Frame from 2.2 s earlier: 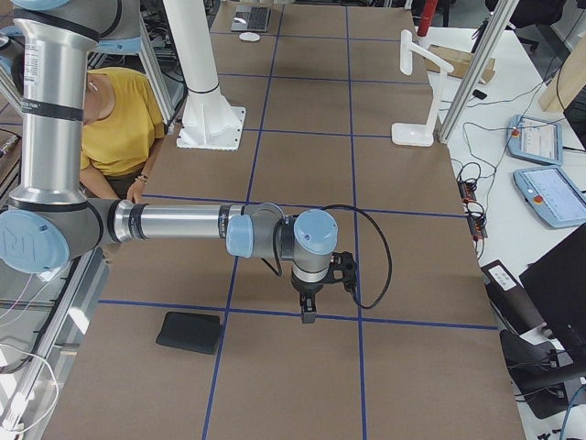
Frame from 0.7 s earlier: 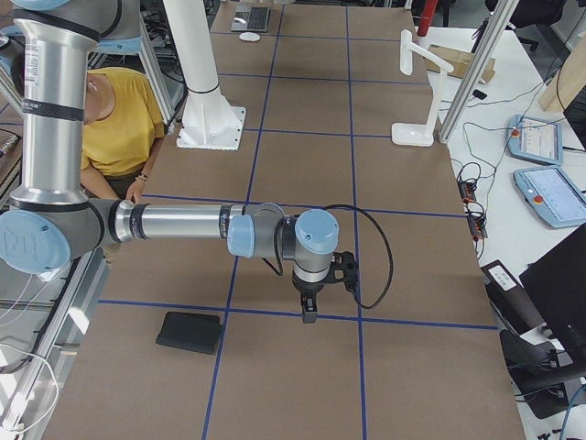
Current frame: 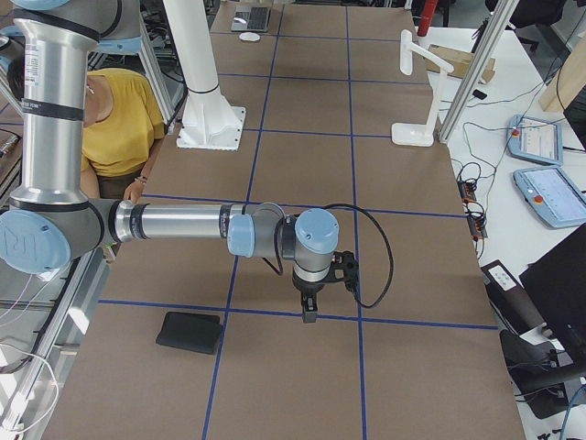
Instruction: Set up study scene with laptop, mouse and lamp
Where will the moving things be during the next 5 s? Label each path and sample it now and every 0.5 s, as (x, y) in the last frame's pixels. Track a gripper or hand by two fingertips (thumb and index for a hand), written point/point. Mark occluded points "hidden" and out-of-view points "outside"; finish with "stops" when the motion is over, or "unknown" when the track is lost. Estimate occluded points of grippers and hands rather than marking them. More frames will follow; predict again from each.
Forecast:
grey laptop: (256, 16) (256, 16) (256, 16) (256, 16) (256, 16) (256, 16) (256, 16) (257, 16) (259, 15) (262, 15) (280, 13)
green-handled reacher stick: (103, 236) (96, 241) (90, 246) (90, 246) (92, 244) (99, 236) (105, 230) (102, 236) (87, 259) (75, 278) (87, 264)
hand on the right: (125, 199)/(130, 205) (125, 199)/(130, 205) (125, 199)/(130, 205) (125, 199)/(130, 205) (125, 199)/(130, 205) (125, 199)/(130, 205) (125, 199)/(130, 205) (121, 198)/(126, 205) (109, 196)/(113, 203) (98, 194)/(101, 201) (93, 196)/(95, 203)

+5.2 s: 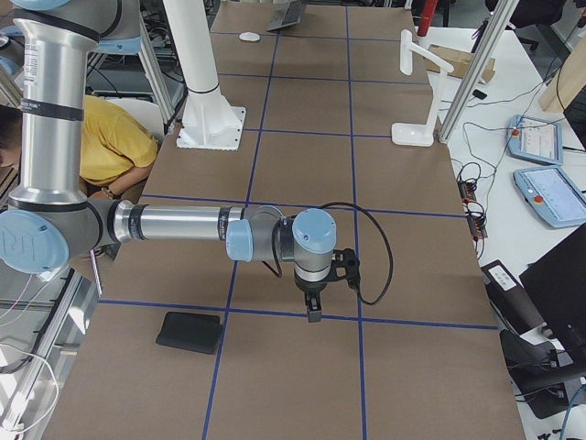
grey laptop: (289, 13) (315, 20) (325, 34) (334, 50) (341, 64) (342, 77) (343, 89) (345, 99) (347, 102) stops
green-handled reacher stick: (93, 257) (104, 241) (104, 240) (104, 240) (105, 239) (107, 236) (109, 232) stops
hand on the right: (90, 197)/(92, 203) (93, 197)/(96, 203) (92, 196)/(95, 203) (90, 195)/(94, 202) (88, 190)/(91, 198) (85, 174)/(83, 181) (81, 157)/(75, 165) (79, 146)/(70, 154) (78, 148)/(70, 158) (85, 165)/(80, 174) (92, 183)/(92, 191)
robot's left gripper: outside outside outside outside (360, 19)/(361, 19) (357, 39)/(358, 39) (363, 52)/(364, 52) (364, 63)/(365, 63) (368, 68)/(369, 68) (370, 71)/(371, 71) (372, 73)/(373, 73)

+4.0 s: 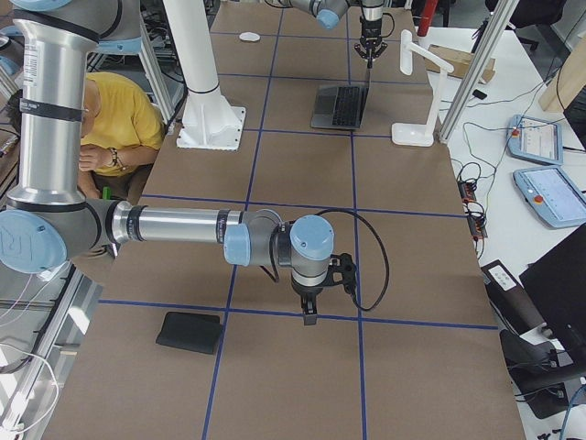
green-handled reacher stick: (111, 229) (110, 230) (110, 231) (108, 231) (104, 232) (99, 233) (100, 232) (104, 228) (107, 226) stops
hand on the left: outside outside outside outside outside outside outside (97, 195)/(102, 202) outside outside (76, 140)/(72, 137)
hand on the right: (78, 148)/(70, 159) (85, 166)/(81, 175) (93, 184)/(93, 192) (99, 196)/(101, 204) (101, 197)/(103, 205) (103, 198)/(105, 206) (105, 200)/(108, 208) (107, 204)/(110, 212) stops
robot's left gripper: (368, 69)/(369, 69) (370, 71)/(371, 71) (372, 73)/(373, 73) (368, 73)/(378, 72) (364, 64)/(385, 61) (352, 45)/(372, 44) (342, 28)/(357, 30) (343, 8)/(352, 13) outside/(350, 4) stops
robot's right gripper: (304, 285)/(308, 318) (304, 286)/(308, 318) (304, 286)/(308, 318) (304, 286)/(308, 318) (304, 286)/(308, 318) (305, 285)/(309, 317) (307, 278)/(311, 311) (299, 286)/(305, 318) (295, 305)/(299, 339) (289, 343)/(288, 380) (294, 346)/(274, 378)

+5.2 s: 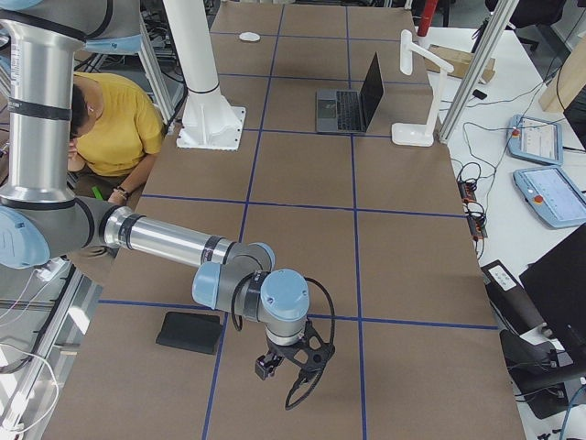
hand on the left: (76, 140)/(72, 137) (82, 153)/(76, 152) (87, 165)/(80, 168) (92, 177)/(84, 182) outside outside outside outside outside outside outside
robot's left gripper: outside outside/(335, 0) stops
robot's right gripper: (298, 344)/(272, 372) (292, 343)/(259, 357) (267, 341)/(233, 343) (241, 336)/(210, 334) (216, 345)/(186, 341) (218, 344)/(189, 339) (225, 345)/(196, 341) (222, 345)/(198, 342) (217, 346)/(195, 344) (214, 347)/(193, 345) (211, 347)/(193, 346)

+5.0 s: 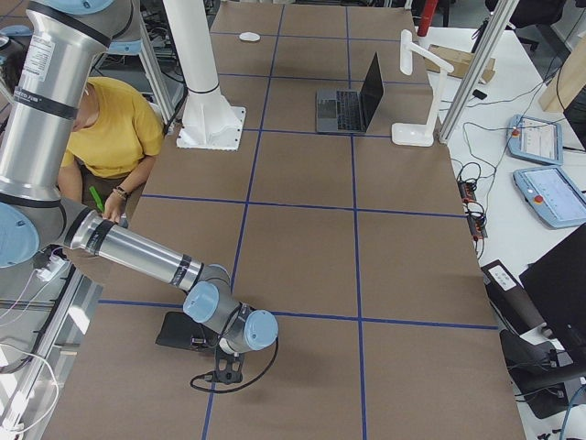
black mouse pad: (189, 332) (190, 328) (195, 322) (225, 292) (276, 266) (322, 239) (335, 211) (349, 183) (348, 161) (342, 143) (334, 144)
green-handled reacher stick: (111, 225) (110, 225) (109, 224) (110, 223) hidden hidden hidden (58, 267) stops
hand on the right: (104, 216)/(113, 223) (104, 216)/(112, 223) (104, 216)/(112, 222) (104, 209)/(111, 217) outside outside outside (103, 196)/(104, 204) stops
robot's right gripper: (211, 347)/(193, 346) (205, 346)/(199, 346) (209, 333)/(209, 333) (228, 292)/(228, 292) (277, 259)/(277, 259) (322, 219)/(322, 219) (342, 184)/(342, 184) (348, 161)/(348, 161) (348, 137)/(348, 137) (340, 120)/(340, 120) (334, 126)/(334, 126)

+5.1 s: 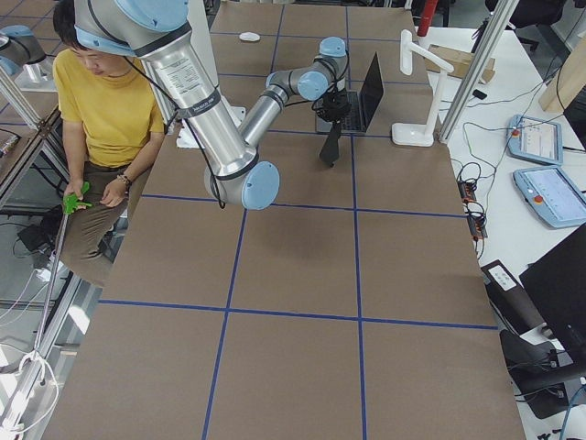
black mouse pad: (331, 145) (336, 150) (341, 155) (346, 159) (347, 159) (347, 158) (348, 152) stops
hand on the right: (102, 198)/(102, 204) (100, 158)/(98, 162) (99, 118)/(95, 119) (97, 80)/(91, 78) (91, 78)/(83, 77) (88, 77)/(77, 76) (92, 80)/(81, 78) (93, 84)/(83, 81) (92, 95)/(84, 96) (90, 106)/(84, 111) (89, 114)/(84, 122)
robot's right gripper: (334, 129)/(334, 129) (348, 137)/(348, 137) (358, 145)/(358, 145) (362, 152)/(362, 152) (364, 155)/(364, 155) (360, 148)/(360, 148) (359, 141)/(359, 141) (360, 141)/(360, 141) (365, 140)/(354, 143) (368, 134)/(350, 144) (363, 149)/(354, 164)

